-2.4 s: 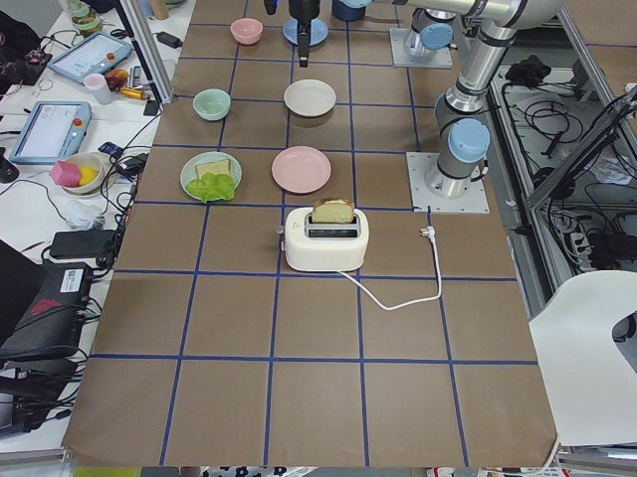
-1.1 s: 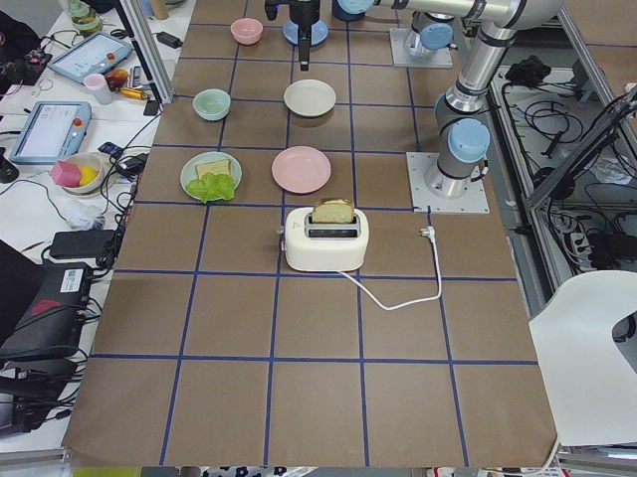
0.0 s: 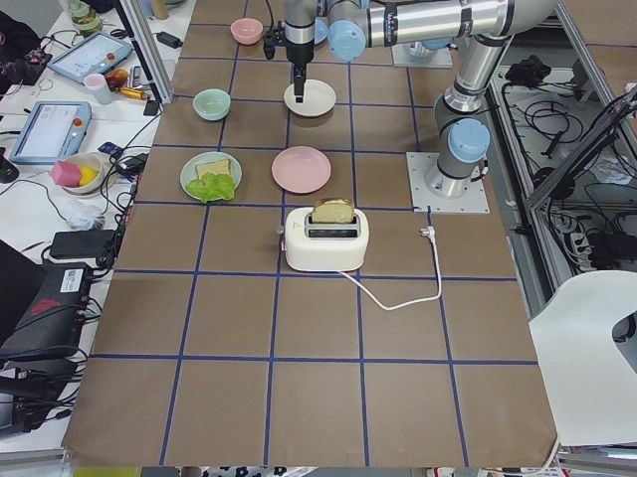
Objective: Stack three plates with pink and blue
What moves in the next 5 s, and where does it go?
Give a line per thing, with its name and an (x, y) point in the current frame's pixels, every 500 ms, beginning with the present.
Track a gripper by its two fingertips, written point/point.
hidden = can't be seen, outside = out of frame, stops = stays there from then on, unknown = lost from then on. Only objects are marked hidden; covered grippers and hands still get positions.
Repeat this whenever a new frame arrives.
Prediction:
robot's left gripper: (300, 103)/(301, 83) (300, 113)/(301, 93) (299, 119)/(301, 99) (299, 127)/(300, 107) (300, 140)/(301, 121) (305, 146)/(306, 129) (308, 147)/(309, 134) (307, 148)/(308, 141) (304, 152)/(305, 146) (303, 153)/(304, 150) (300, 150)/(301, 149)
robot's right gripper: outside outside outside outside outside (308, 5)/outside (306, 14)/(305, 4) (308, 19)/(307, 11) (308, 21)/(307, 14) (309, 23)/(309, 21) (305, 13)/(305, 12)

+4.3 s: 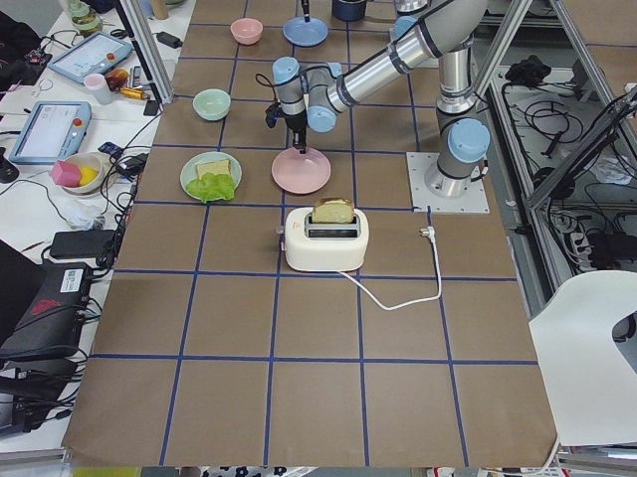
pink plate: (302, 169) (296, 167) (288, 158) (280, 133) (284, 103) (291, 89) (300, 89) (309, 89) (311, 91) stops
blue plate: (306, 32) (303, 25) (300, 18) stops
robot's left gripper: (304, 154)/(304, 149) (302, 151)/(302, 150) (295, 139)/(296, 138) (290, 116)/(291, 116) (295, 83)/(296, 83) (306, 71)/(307, 71) (314, 72)/(314, 72) (314, 76)/(315, 75) (319, 78)/(319, 78) stops
robot's right gripper: (309, 22)/(309, 21) (308, 18)/(308, 18) (301, 4)/(301, 3) stops

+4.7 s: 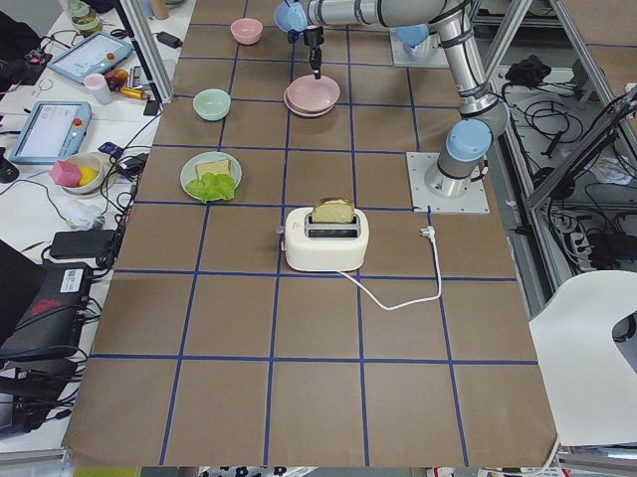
blue plate: (297, 15) (297, 15) (297, 16) (298, 17) (297, 19) (296, 22) (295, 25) (297, 31) (300, 40) (304, 49) (306, 66)
robot's left gripper: (318, 80)/(319, 79) (317, 80)/(318, 79) (315, 79)/(315, 79) (315, 81)/(315, 81) (314, 78)/(316, 74) (309, 62)/(313, 55) (290, 54)/(295, 45) (273, 58)/(281, 46) (265, 60)/(273, 46) (266, 60)/(274, 45) (271, 56)/(278, 39)
robot's right gripper: (299, 4)/(298, 3) (299, 4)/(299, 4) (299, 5)/(299, 5) (299, 6)/(299, 5) (299, 6)/(299, 6) (299, 7)/(299, 7) (297, 12)/(297, 11) (297, 15)/(297, 14) (306, 23)/(306, 22) (309, 34)/(310, 34) (309, 53)/(309, 52)

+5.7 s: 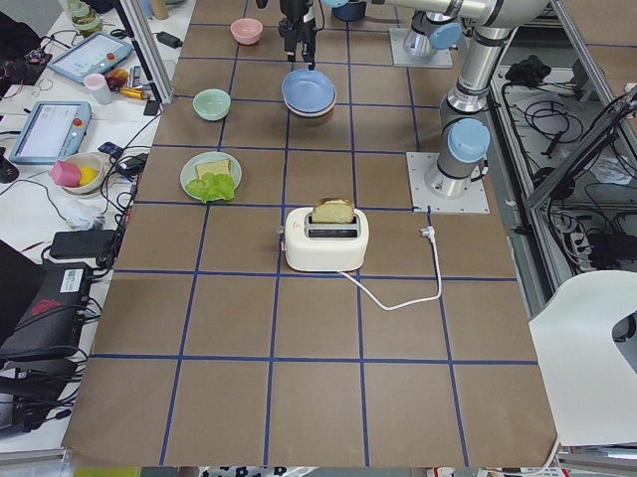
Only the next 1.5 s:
robot's right gripper: (314, 70)/(314, 69) (303, 66)/(306, 58) (299, 30)/(300, 19) outside

